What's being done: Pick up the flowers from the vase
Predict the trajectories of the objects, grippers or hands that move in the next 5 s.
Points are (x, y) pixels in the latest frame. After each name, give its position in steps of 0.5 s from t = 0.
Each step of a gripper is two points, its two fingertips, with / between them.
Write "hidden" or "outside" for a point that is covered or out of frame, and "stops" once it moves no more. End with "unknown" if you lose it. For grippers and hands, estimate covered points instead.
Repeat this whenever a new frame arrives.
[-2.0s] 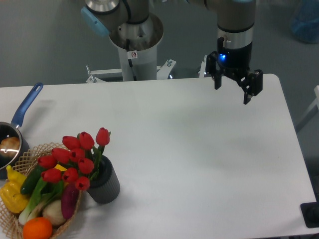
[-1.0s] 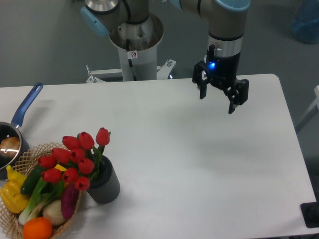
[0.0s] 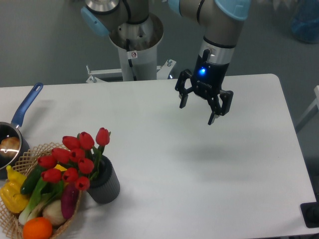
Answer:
gripper: (210, 122)/(184, 107) (205, 124)/(178, 109) (184, 129)/(160, 112) (151, 139)/(130, 118) (128, 147)/(109, 123) (123, 151)/(104, 127) (119, 154)/(101, 129) (120, 162)/(103, 137) (114, 169)/(97, 143) (110, 172)/(95, 146) (103, 174)/(89, 147)

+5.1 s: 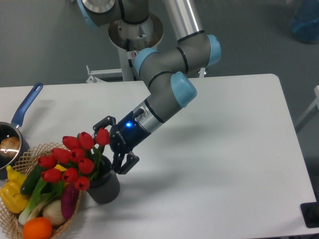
red tulip bouquet: (79, 161) (79, 161) (78, 161) (75, 158) (72, 157) (69, 158) (68, 156) (72, 154) (75, 145) (74, 134) (73, 124)
gripper: (103, 174)/(89, 148) (98, 176)/(85, 149) (93, 176)/(80, 148) (90, 175)/(79, 150) (89, 174)/(80, 154) (86, 173)/(78, 157) (86, 171)/(79, 157) (89, 169)/(82, 156) (92, 163)/(85, 149) (89, 153)/(81, 139) (87, 148)/(78, 133)

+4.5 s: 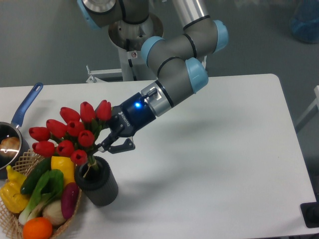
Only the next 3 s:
red tulip bouquet: (74, 134) (73, 124) (72, 114) (72, 104) (98, 107) (124, 110) (138, 112)
gripper: (89, 153)/(81, 139) (87, 148)/(78, 133) (92, 135)/(82, 120) (85, 129)/(76, 114) (86, 126)/(76, 110) (114, 128)/(103, 114) (174, 140)/(160, 128)

